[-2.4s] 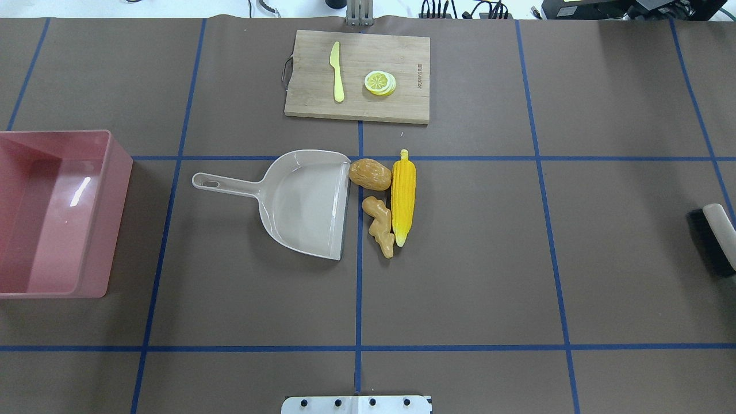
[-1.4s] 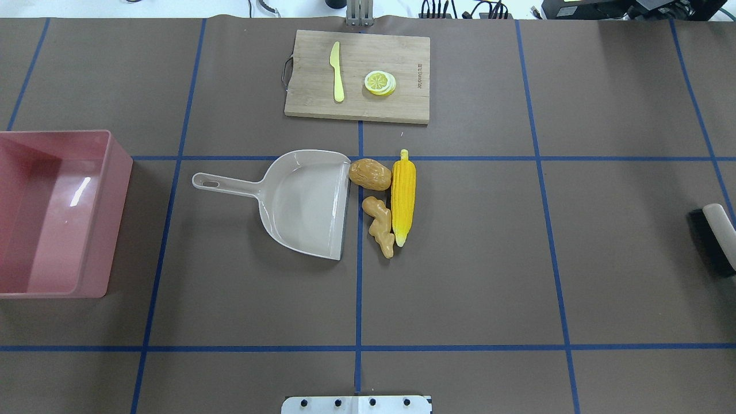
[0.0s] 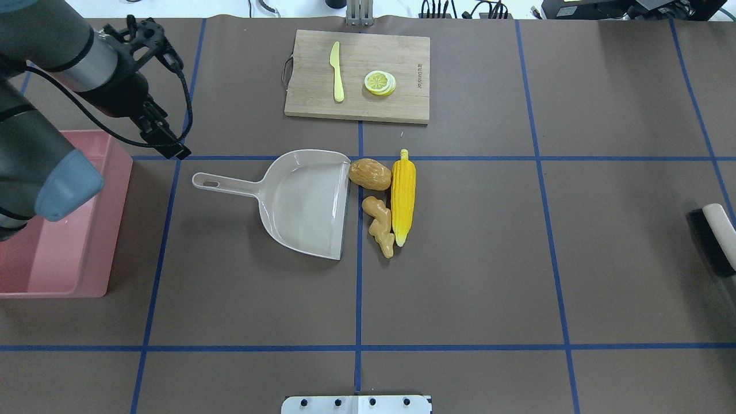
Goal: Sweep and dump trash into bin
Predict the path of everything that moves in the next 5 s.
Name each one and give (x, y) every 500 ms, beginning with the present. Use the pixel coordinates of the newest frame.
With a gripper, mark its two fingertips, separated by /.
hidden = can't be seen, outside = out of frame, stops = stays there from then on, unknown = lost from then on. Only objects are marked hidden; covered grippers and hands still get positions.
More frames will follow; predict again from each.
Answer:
white brush with black bristles: (722, 251) (722, 251) (722, 251) (722, 251) (722, 251) (722, 251) (724, 250) (703, 235) (621, 231) (534, 225) (471, 223)
robot's left gripper: (162, 120)/(182, 154) (193, 121)/(209, 159) (231, 138)/(239, 183) (244, 148)/(243, 196) (234, 155)/(221, 200) (234, 158)/(224, 199) (245, 159)/(240, 199) (257, 173)/(252, 212) (261, 178)/(256, 215) stops
robot's right gripper: outside outside outside outside outside outside outside outside (637, 289)/(650, 288) (530, 281)/(544, 279) (473, 279)/(486, 278)

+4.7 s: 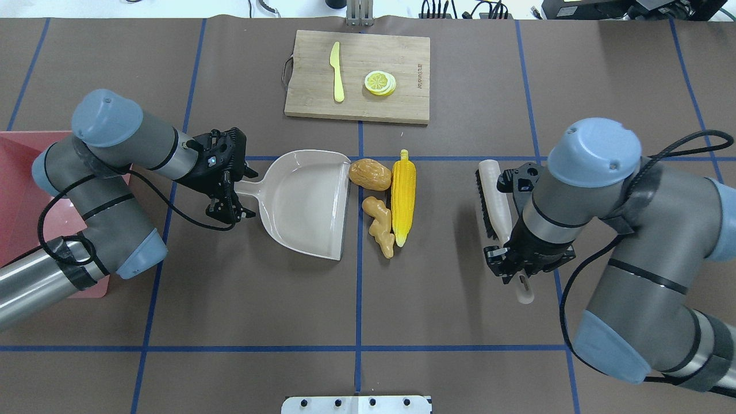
white brush with black bristles: (500, 222) (451, 223) (416, 228) (371, 228) (333, 229) (307, 230) (310, 216) (353, 195) (437, 174) (520, 153) (604, 171)
yellow corn cob: (404, 198) (404, 198) (396, 198) (356, 197) hidden hidden hidden hidden hidden (315, 192) (315, 187)
brown potato: (370, 174) (370, 174) (364, 174) (328, 174) (309, 177) hidden hidden (279, 183) stops
tan ginger root: (379, 227) (379, 227) (376, 227) (344, 227) (302, 233) hidden hidden (291, 226) stops
robot's left gripper: (258, 180)/(255, 215) (258, 182)/(255, 216) (260, 182)/(258, 216) (260, 183)/(259, 216) (261, 183)/(259, 217) (260, 183)/(259, 217) (260, 184)/(258, 217) (260, 184)/(258, 217) (261, 187)/(260, 215) (263, 196)/(262, 208) (263, 202)/(263, 202)
robot's right gripper: (504, 281)/(518, 280) (449, 277)/(462, 277) (410, 282)/(423, 282) (369, 282)/(382, 282) (328, 285)/(341, 286) (301, 285)/(315, 286) (307, 270)/(321, 270) (325, 254)/(339, 254) (376, 235)/(390, 234) (512, 212)/(526, 210) (635, 226)/(648, 225)

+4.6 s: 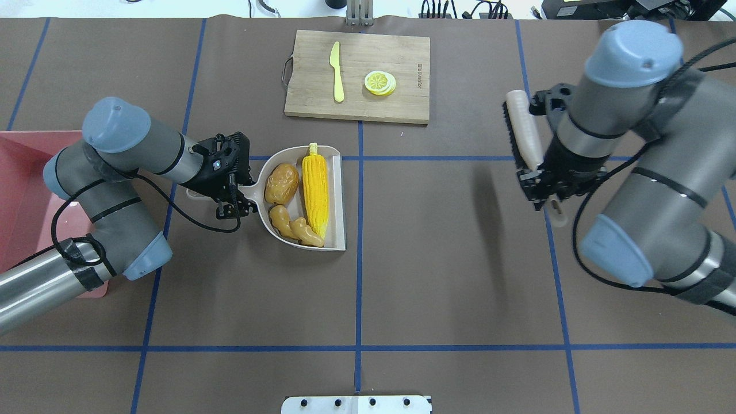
white dustpan: (284, 197) (286, 192) (277, 176) (228, 138) (119, 125) (34, 142) (5, 152) (3, 121) (2, 102) (8, 119) (73, 123)
white brush with black bristles: (531, 151) (615, 174) (679, 194) (703, 208) (717, 219) (718, 224) (717, 227) (717, 229) (716, 231) (714, 235) (715, 240)
yellow corn cob: (315, 192) (314, 187) (304, 169) (258, 132) (148, 121) (52, 150) (12, 195) (68, 202) (95, 188) stops
brown potato: (282, 184) (283, 181) (273, 166) (223, 130) (106, 121) (23, 135) hidden (28, 199) (65, 216) (64, 231) (64, 231)
tan ginger root: (294, 227) (296, 224) (287, 210) (242, 177) (135, 169) (56, 182) hidden (16, 233) (50, 276) stops
robot's left gripper: (263, 196)/(262, 207) (263, 201)/(263, 202) (262, 192)/(262, 192) (207, 153)/(207, 153) (80, 146)/(81, 146) outside outside outside outside outside (18, 125)/(18, 126)
robot's right gripper: (531, 210)/(545, 209) (645, 231)/(659, 229) (694, 253)/(707, 252) (720, 271)/(732, 270) outside outside outside outside outside (735, 292)/outside (728, 289)/outside

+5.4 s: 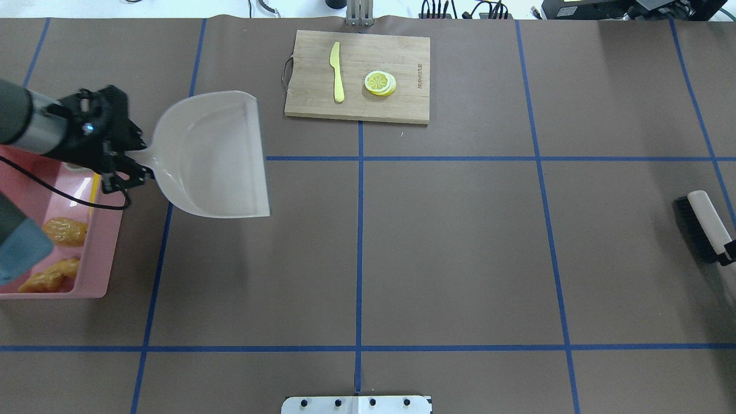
white dustpan: (191, 155) (264, 213) (291, 227) (296, 231) stops
robot's left gripper: (154, 164)/(154, 164) (237, 220)/(237, 220) (264, 228)/(264, 229) (269, 224)/(267, 239) (258, 194)/(254, 237) (185, 134)/(189, 179) (21, 88)/(39, 130) outside outside outside outside
robot's right gripper: (720, 266)/outside (731, 210)/outside outside outside outside outside outside outside outside stops

